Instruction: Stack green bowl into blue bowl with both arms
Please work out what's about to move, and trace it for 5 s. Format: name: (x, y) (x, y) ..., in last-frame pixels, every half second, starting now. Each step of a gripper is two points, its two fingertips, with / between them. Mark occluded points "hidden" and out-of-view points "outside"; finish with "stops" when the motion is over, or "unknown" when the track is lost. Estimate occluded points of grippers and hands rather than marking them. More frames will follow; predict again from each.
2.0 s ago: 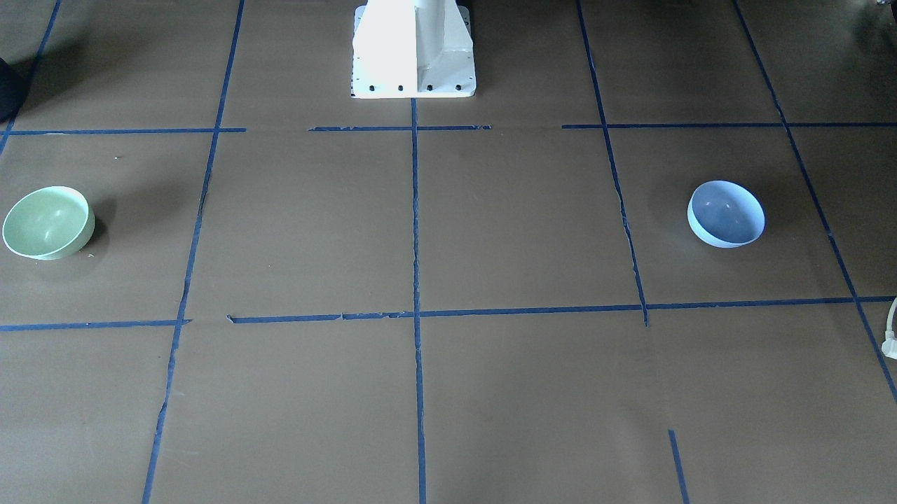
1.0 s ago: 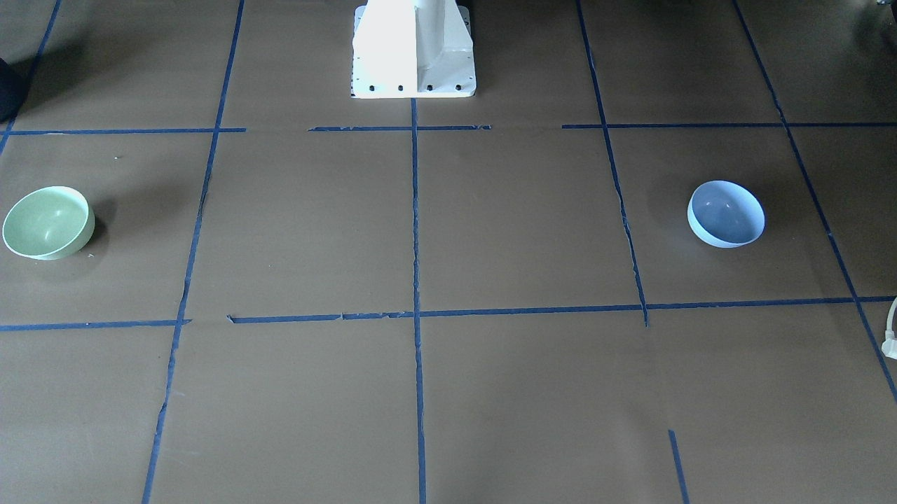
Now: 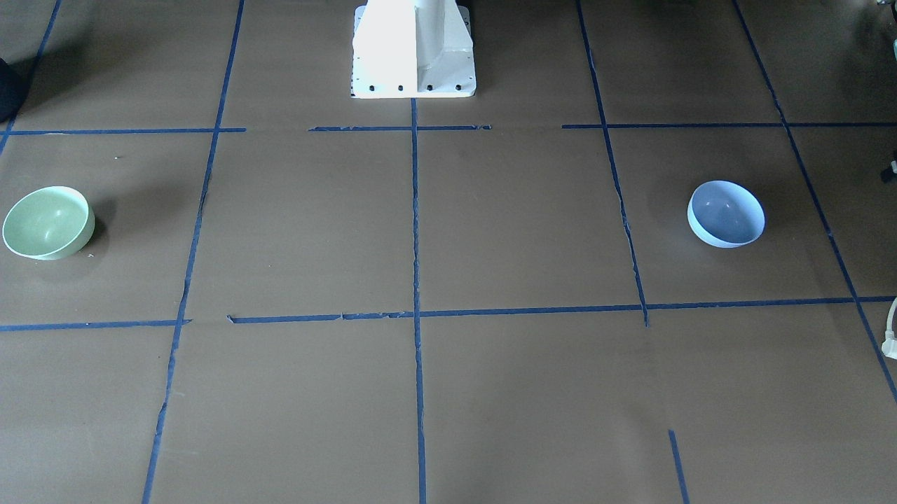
blue bowl: (726, 214) (726, 214) (726, 214) (725, 213) (709, 204) (689, 197) (595, 206) (502, 216) (424, 223) (417, 220) (413, 218)
robot's left gripper: outside/(878, 180) (826, 208)/(785, 204) (783, 215)/(744, 213) (767, 215)/(733, 213) (746, 214)/(742, 213) (715, 200)/(713, 200) (611, 229)/(610, 229) (486, 228)/(485, 229) (452, 219)/(450, 219) (445, 213)/(442, 213) (463, 207)/(429, 212)

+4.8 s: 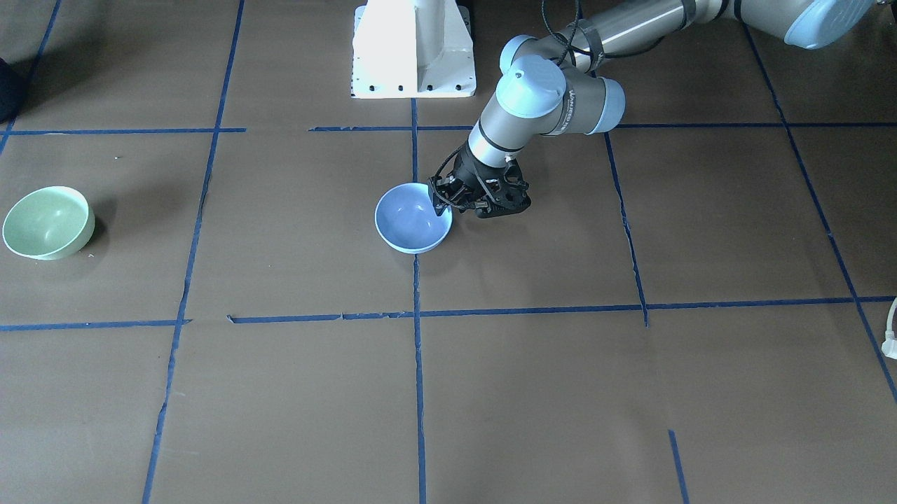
green bowl: (49, 223) (49, 223) (49, 223) (49, 223) (49, 223) (44, 224) (52, 221) (77, 213) (139, 213) (247, 223) (334, 205)
robot's left gripper: (452, 211)/(436, 213) (476, 201)/(433, 208) (504, 180)/(460, 188) (542, 161)/(494, 167) (569, 154)/(519, 159) (574, 156)/(524, 161) (579, 156)/(530, 162) (626, 167)/(577, 173) (725, 177)/(672, 181) (802, 174)/(745, 175) (815, 172)/(758, 170)
robot's right gripper: outside outside outside outside (17, 237)/outside (15, 240)/outside (25, 230)/(23, 231) (49, 220)/(47, 220) (98, 234)/(96, 235) (209, 243)/(207, 244) (335, 206)/(333, 206)

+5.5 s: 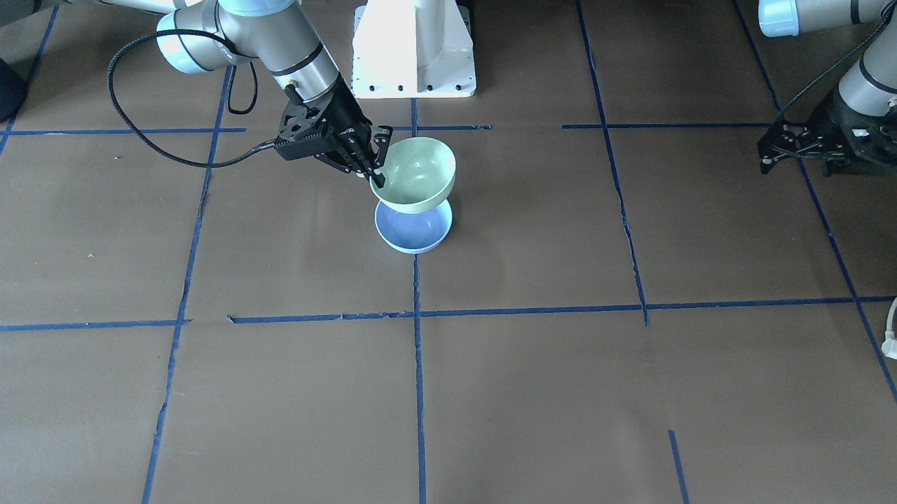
green bowl: (413, 175) (414, 187) (415, 200) (414, 210) stops
robot's left gripper: (818, 174)/(761, 171) (817, 174)/(760, 171) (818, 174)/(761, 171) (817, 174)/(760, 171) (816, 174)/(760, 172) (819, 174)/(763, 172) (852, 177)/(794, 176) outside/(854, 176) outside/(887, 174) outside outside
robot's right gripper: (380, 185)/(377, 185) (383, 197)/(380, 197) (379, 204)/(377, 204) (386, 207)/(371, 207) (388, 210)/(346, 210) (330, 211)/(279, 212) (198, 227)/(138, 234) (30, 231)/outside outside outside outside

